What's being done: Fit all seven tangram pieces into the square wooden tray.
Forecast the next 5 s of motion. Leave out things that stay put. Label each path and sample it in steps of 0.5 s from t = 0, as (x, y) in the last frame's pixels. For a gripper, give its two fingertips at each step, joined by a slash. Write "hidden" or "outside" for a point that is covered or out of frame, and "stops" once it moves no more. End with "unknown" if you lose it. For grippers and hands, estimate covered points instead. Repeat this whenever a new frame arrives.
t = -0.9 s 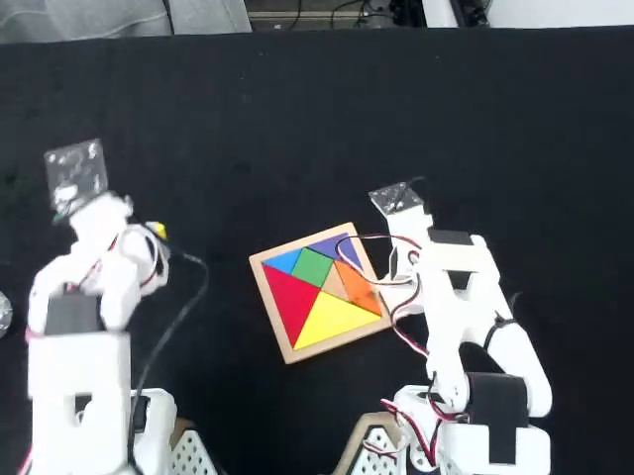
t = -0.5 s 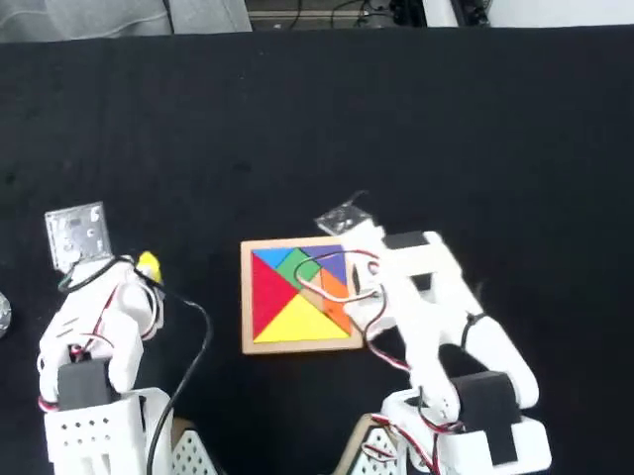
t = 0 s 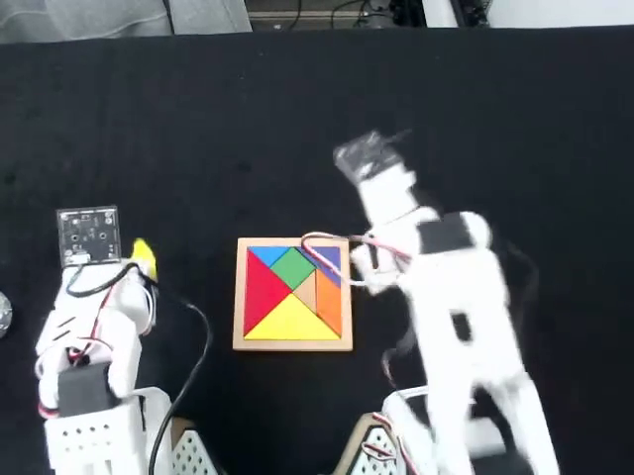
left gripper: (112, 243)/(139, 238) (74, 212)/(107, 207) (100, 217)/(128, 214) (124, 226)/(147, 224) (144, 260)/(162, 258) (164, 325)/(180, 323) stops
right gripper: (365, 259)/(373, 255) (427, 254)/(437, 251) (453, 241)/(463, 239) (466, 231)/(476, 231) (428, 255)/(437, 254) (410, 321)/(420, 320) stops

